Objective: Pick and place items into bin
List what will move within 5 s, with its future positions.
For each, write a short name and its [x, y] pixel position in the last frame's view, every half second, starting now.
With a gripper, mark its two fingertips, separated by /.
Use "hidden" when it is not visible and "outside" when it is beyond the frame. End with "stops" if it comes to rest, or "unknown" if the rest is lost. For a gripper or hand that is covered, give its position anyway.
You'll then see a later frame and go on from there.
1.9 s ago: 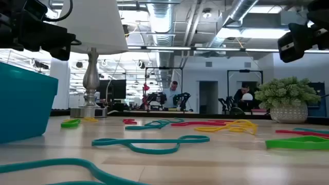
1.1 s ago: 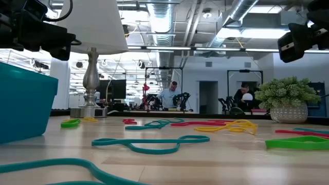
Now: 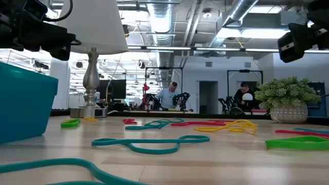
red rubber band: [221, 122] [221, 122] [221, 122] [221, 122] [221, 122] [221, 122] [221, 122] [221, 122] [221, 122] [202, 94] [142, 62]
robot's left gripper: [73, 36]/[66, 31] [73, 36]/[66, 31] [73, 36]/[66, 31] [73, 35]/[66, 29] [79, 36]/[74, 30] [82, 28]/[78, 21] [83, 24]/[79, 16] [83, 25]/[79, 19] [99, 31]/[98, 27] [116, 32]/[115, 27] [113, 32]/[114, 29]
robot's right gripper: [309, 17]/[292, 26] [309, 17]/[291, 26] [309, 17]/[292, 26] [309, 13]/[291, 23] outside/[292, 10] [265, 44]/[260, 49] [226, 87]/[226, 87] [217, 116]/[217, 115] [216, 121]/[217, 120] [215, 122]/[215, 122] [148, 8]/[148, 8]

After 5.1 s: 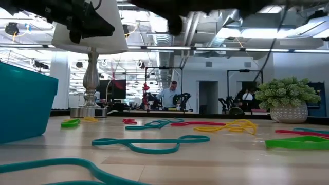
red rubber band: [118, 54] [22, 45] hidden hidden hidden hidden hidden hidden hidden hidden hidden
red rubber band: [130, 121] [130, 121] [130, 121] [130, 121] [130, 121] [130, 121] [130, 121] [130, 121] [115, 67] [23, 49] hidden
robot's left gripper: [113, 32]/[114, 29] [112, 32]/[114, 29] [112, 34]/[114, 30] [117, 44]/[118, 38] [131, 84]/[133, 82] [128, 112]/[131, 113] [125, 117]/[129, 118] [126, 123]/[127, 123] [127, 63]/[127, 63] [6, 27]/[6, 27] outside
robot's right gripper: outside outside [7, 27]/[15, 34] outside/[133, 4] outside [246, 4]/[240, 14] outside/[238, 9] outside/[237, 8] [243, 4]/[236, 14] [231, 33]/[226, 42] [227, 40]/[223, 49]

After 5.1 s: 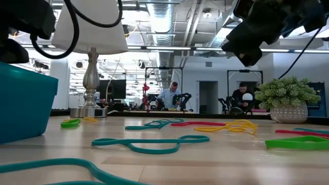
red rubber band: [198, 124] [198, 124] [198, 124] [198, 124] [193, 121] [154, 58] [87, 34] [15, 62] hidden hidden hidden
robot's left gripper: outside [78, 10]/[71, 5] outside [110, 4]/outside outside outside [118, 0]/outside [114, 8]/[114, 3] [113, 8]/[113, 4] [112, 10]/[112, 5] [110, 13]/[109, 8]
robot's right gripper: [227, 39]/[222, 48] [220, 56]/[217, 62] [210, 108]/[209, 108] [198, 123]/[199, 123] [188, 127]/[189, 127] [154, 57]/[154, 57] outside outside [7, 73]/[17, 78] [105, 12]/[108, 21] [230, 10]/[227, 19]

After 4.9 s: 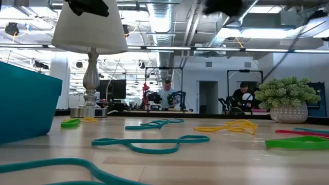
red rubber band: [305, 134] [305, 134] [305, 134] [304, 134] [280, 118] [240, 91] [139, 40] [43, 40] [3, 61] hidden hidden
robot's left gripper: [109, 14]/[108, 9] [111, 11]/[110, 7] [111, 11]/[110, 7] [111, 11]/[110, 7] [111, 11]/[110, 7] [111, 11]/[110, 7] [112, 11]/[113, 8] [112, 12]/[113, 9] [112, 11]/[113, 8] [112, 12]/[113, 8] [95, 24]/[97, 21]
robot's right gripper: [209, 6]/[207, 13] [297, 74]/[291, 82] outside outside outside [273, 103]/[273, 103] outside outside outside [28, 23]/[37, 34] outside

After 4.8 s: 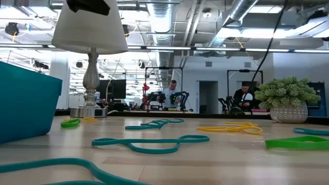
yellow rubber band: [83, 120] [83, 120] [83, 120] [83, 120] [83, 120] [86, 112] [99, 81] hidden hidden hidden hidden
robot's left gripper: [108, 14]/[109, 11] [91, 46]/[92, 43] [89, 91]/[92, 89] [87, 119]/[91, 119] [87, 121]/[91, 122] [88, 120]/[88, 120] [82, 20]/[82, 20] outside outside [23, 59]/[10, 48] [80, 17]/[76, 7]
robot's right gripper: outside outside outside outside/[261, 0] outside/[261, 0] outside/[261, 0] outside outside outside/[257, 2] [241, 57]/[238, 60] [237, 112]/[239, 111]

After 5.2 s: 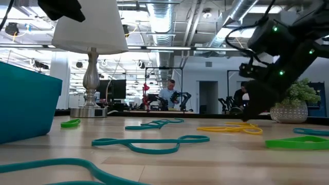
yellow rubber band: [242, 124] [242, 124] [210, 66] [83, 35] [15, 54] hidden hidden hidden hidden hidden hidden
robot's left gripper: [84, 17]/[80, 7] [86, 18]/[82, 9] [96, 17]/[95, 11] [112, 22]/[116, 20] [111, 28]/[114, 26] [110, 29]/[113, 27] [109, 30]/[112, 28] [106, 26]/[109, 24] [96, 18]/[97, 14] [101, 26]/[104, 23] [105, 26]/[107, 22]
robot's right gripper: [243, 121]/[245, 119] [246, 128]/[247, 128] [209, 77]/[209, 77] outside outside outside [12, 25]/[15, 28] [184, 23]/[184, 24] [260, 39]/[260, 39] [249, 67]/[246, 68] [243, 119]/[237, 118]

